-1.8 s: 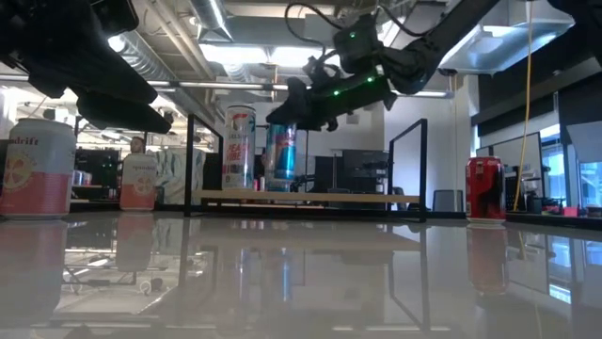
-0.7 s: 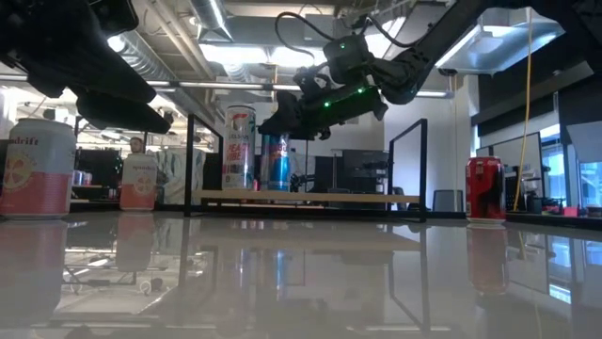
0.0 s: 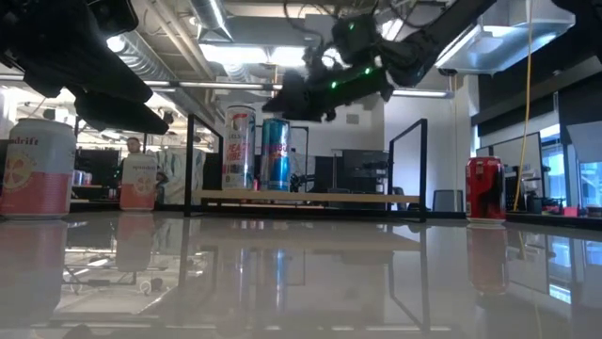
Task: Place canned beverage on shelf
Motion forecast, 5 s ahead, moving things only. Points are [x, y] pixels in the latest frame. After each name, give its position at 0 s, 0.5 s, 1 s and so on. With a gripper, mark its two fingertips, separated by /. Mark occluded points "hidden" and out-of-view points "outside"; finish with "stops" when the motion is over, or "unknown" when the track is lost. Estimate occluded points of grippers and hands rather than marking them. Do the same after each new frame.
red Coca-Cola can: [485, 191] [485, 191] [485, 191] [485, 191] [485, 191] [487, 191] [487, 191] [483, 191] [479, 190] [479, 177] [474, 165]
robot's left gripper: [168, 130]/[153, 99] [172, 124]/[158, 92] [177, 121]/[165, 92] stops
robot's right gripper: [263, 109]/[282, 118] [330, 44]/[347, 53] [405, 56]/[424, 54] [428, 95]/[448, 91] [454, 137]/[474, 129] [467, 159]/[489, 148] [472, 172]/[495, 161] [475, 178]/[499, 170] [478, 180]/[494, 173] [482, 162]/[497, 159] [491, 145]/[501, 144]

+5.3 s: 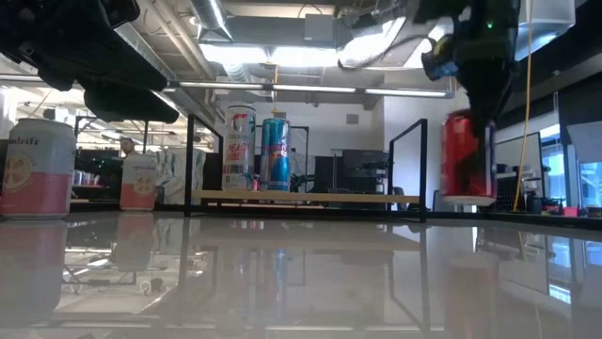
red Coca-Cola can: [468, 158] [429, 179] [433, 199] [444, 204] [429, 204] [365, 167] [306, 145] [275, 157] [262, 166] [259, 166] [256, 166]
robot's left gripper: [179, 117]/[168, 87] [184, 117]/[175, 86] [195, 124]/[192, 97] [199, 148]/[194, 123] [203, 143]/[197, 116] [205, 141]/[202, 116] [220, 154]/[222, 137] [233, 153]/[234, 138] [234, 154]/[233, 138] [245, 142]/[246, 124] [244, 148]/[245, 132]
robot's right gripper: [477, 135]/[483, 139] [410, 143]/[412, 153] [388, 158]/[389, 165] [460, 170]/[446, 179] [448, 205]/[436, 209] [403, 182]/[394, 190] [317, 114]/[315, 131] [285, 180]/[287, 184] [271, 180]/[275, 183] [268, 177]/[274, 180] [268, 201]/[272, 197]

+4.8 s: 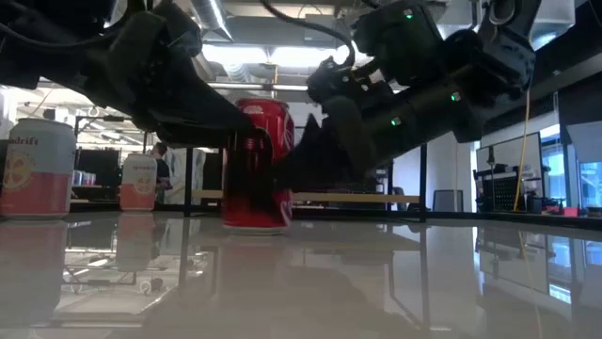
red Coca-Cola can: [258, 166] [254, 165] [251, 165] [248, 165] stops
robot's left gripper: [247, 143]/[249, 126] [241, 142]/[238, 125] [238, 139]/[232, 120] [208, 131]/[196, 104] [196, 143]/[149, 90] [220, 183]/[199, 155] [209, 206]/[200, 192] [201, 210]/[191, 197] [169, 191]/[147, 176] [175, 187]/[154, 176] [175, 185]/[154, 172]
robot's right gripper: [255, 188]/[270, 193] [291, 186]/[290, 184] [291, 187]/[291, 184] [292, 193]/[300, 180] [271, 160]/[291, 153] [269, 161]/[285, 156] [274, 163]/[286, 163] [294, 150]/[304, 152] [299, 41]/[293, 88] outside/[274, 49] [256, 6]/[263, 55]

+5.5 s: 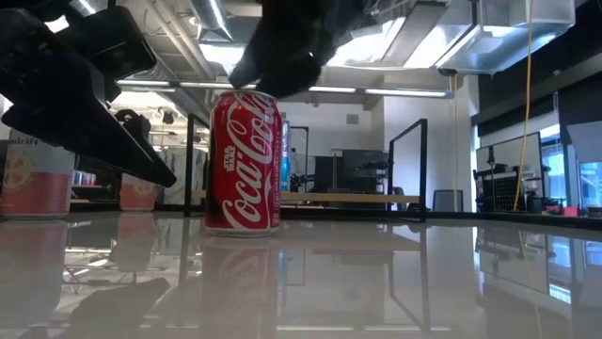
red Coca-Cola can: [244, 164] [250, 160] [256, 156] [277, 146] [302, 134] [324, 135] [317, 158] [315, 163] stops
robot's left gripper: [174, 184]/[152, 171] [175, 183]/[152, 169] [175, 183]/[152, 169] [175, 182]/[155, 166] [177, 181]/[158, 165] [179, 179]/[161, 164] [178, 180]/[160, 165] [178, 180]/[160, 166] [178, 180]/[160, 166] [179, 179]/[160, 165] [187, 162]/[168, 138]
robot's right gripper: [234, 81]/[249, 106] [230, 110]/[244, 131] [235, 117]/[244, 131] [292, 32]/[299, 48] [319, 68]/[331, 76] [313, 114]/[327, 119] [305, 141]/[319, 146] [301, 143]/[319, 148] [315, 110]/[328, 117] [382, 43]/[385, 65] [482, 5]/[466, 38]

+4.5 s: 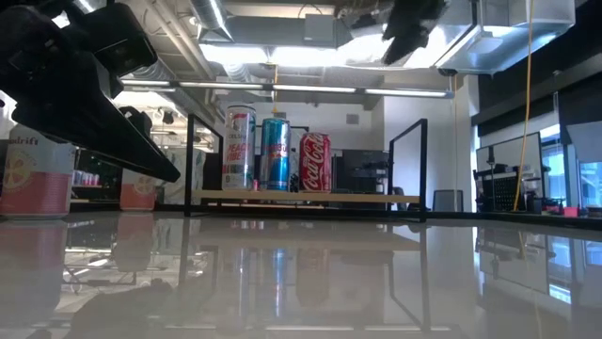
robot's left gripper: [179, 179]/[160, 165] [187, 162]/[168, 138] [205, 133]/[186, 98] [211, 131]/[193, 97] [211, 130]/[193, 98] [211, 130]/[194, 98] [211, 130]/[194, 98] [211, 130]/[194, 98] [211, 130]/[194, 98] [208, 129]/[188, 95] [208, 129]/[188, 95]
robot's right gripper: [382, 43]/[385, 65] [482, 5]/[466, 38] outside outside outside outside outside outside outside outside outside

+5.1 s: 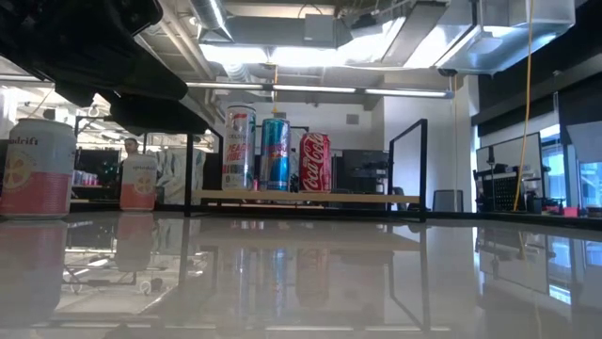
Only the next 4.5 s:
red Coca-Cola can: hidden hidden hidden hidden hidden [353, 88] [332, 116] [323, 138] [324, 154] [313, 158]
robot's left gripper: [208, 129]/[188, 95] [207, 129]/[186, 95] [207, 129]/[186, 95] [206, 130]/[187, 94] [185, 158]/[163, 123] [173, 152]/[151, 110] [172, 154]/[150, 112] [187, 154]/[173, 120] [200, 158]/[192, 129] [200, 157]/[190, 128]
robot's right gripper: outside outside outside [576, 24]/[535, 55] [402, 45]/[402, 58] [358, 75]/[365, 80] [338, 125]/[346, 124] [329, 137]/[335, 136] [330, 152]/[335, 150] [322, 153]/[328, 150]

